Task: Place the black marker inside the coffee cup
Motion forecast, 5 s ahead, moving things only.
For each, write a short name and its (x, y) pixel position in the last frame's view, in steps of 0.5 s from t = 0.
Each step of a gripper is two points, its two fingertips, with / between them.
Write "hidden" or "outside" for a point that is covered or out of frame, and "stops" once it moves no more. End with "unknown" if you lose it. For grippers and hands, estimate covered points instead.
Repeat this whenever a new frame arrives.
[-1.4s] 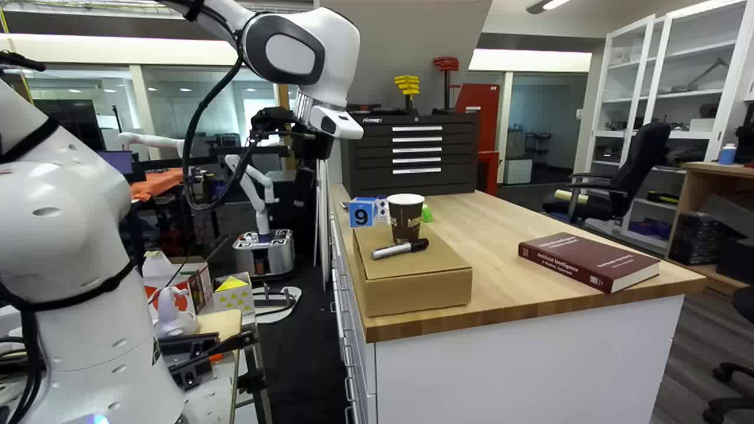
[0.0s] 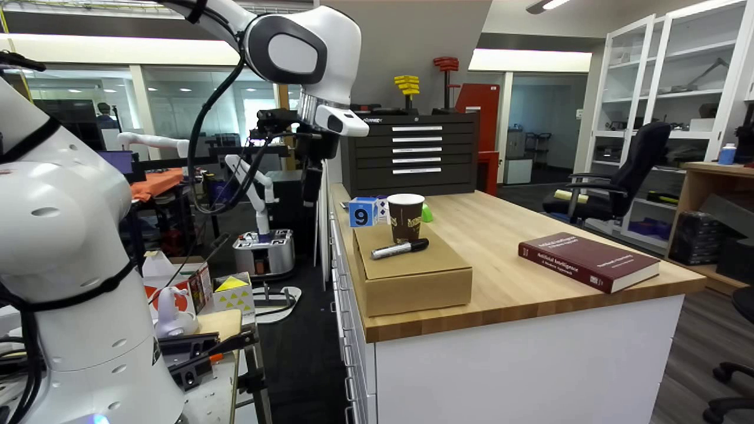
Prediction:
robot gripper: (309, 207)/(311, 197) (339, 212)/(330, 199) (364, 209)/(347, 198) (374, 210)/(354, 199) (375, 210)/(355, 199) (380, 221)/(358, 211) (387, 231)/(363, 221) (394, 241)/(369, 231) (396, 250)/(374, 239) (395, 256)/(379, 245) (394, 259)/(384, 250)

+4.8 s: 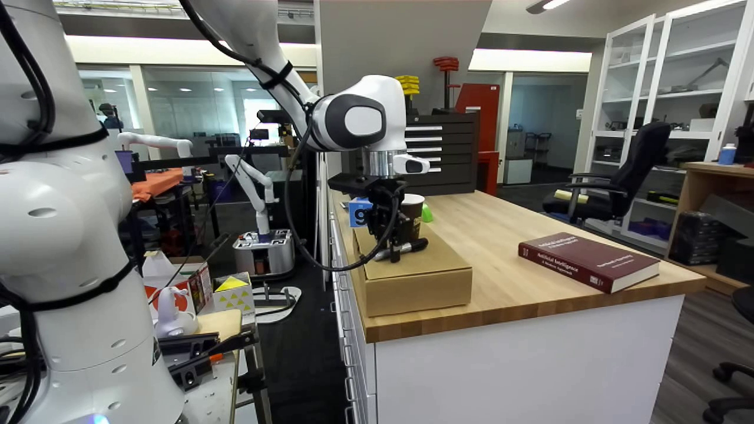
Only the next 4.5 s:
black marker: (399, 249) (401, 249) (408, 238) (405, 205) (402, 172) (393, 167) (388, 170) (391, 178) (395, 186) (401, 204)
robot gripper: (395, 260)/(382, 249) (393, 257)/(388, 250) (398, 247)/(394, 240) (396, 212)/(391, 206) (394, 177)/(389, 171) (387, 168)/(381, 164) (383, 168)/(377, 164) (389, 173)/(381, 170) (395, 178)/(386, 177) (409, 176)/(386, 179)

